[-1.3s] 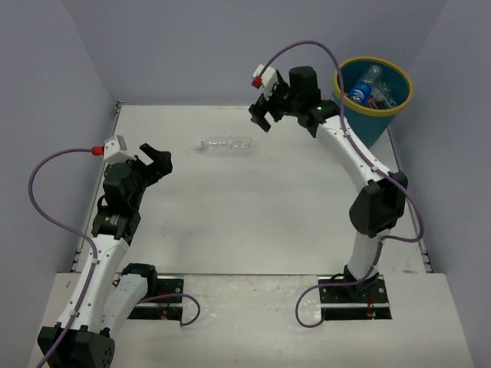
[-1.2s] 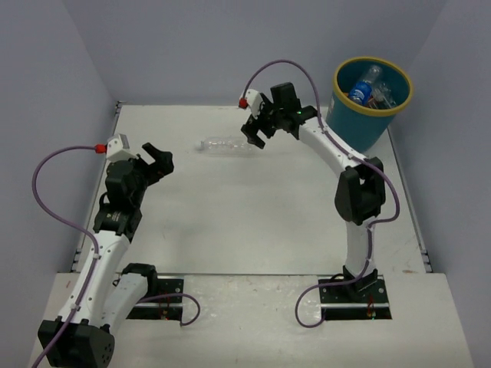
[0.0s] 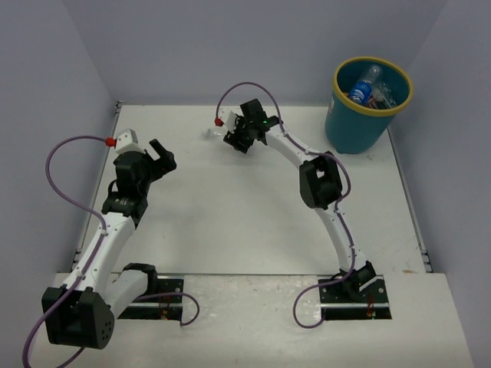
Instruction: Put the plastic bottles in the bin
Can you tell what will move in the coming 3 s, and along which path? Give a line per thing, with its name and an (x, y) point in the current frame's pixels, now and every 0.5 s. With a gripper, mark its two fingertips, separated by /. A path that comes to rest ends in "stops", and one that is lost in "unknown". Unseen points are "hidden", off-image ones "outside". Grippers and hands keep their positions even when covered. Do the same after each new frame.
clear plastic bottle with white cap: (232, 136) (240, 111) (260, 76) (362, 51) (374, 65) (374, 76) (374, 76)
robot's right gripper: (236, 150)/(241, 137) (240, 147)/(243, 139) (264, 93)/(273, 88) (359, 68)/(371, 72) (350, 77)/(377, 89) (356, 83)/(386, 97) (354, 164)/(380, 179)

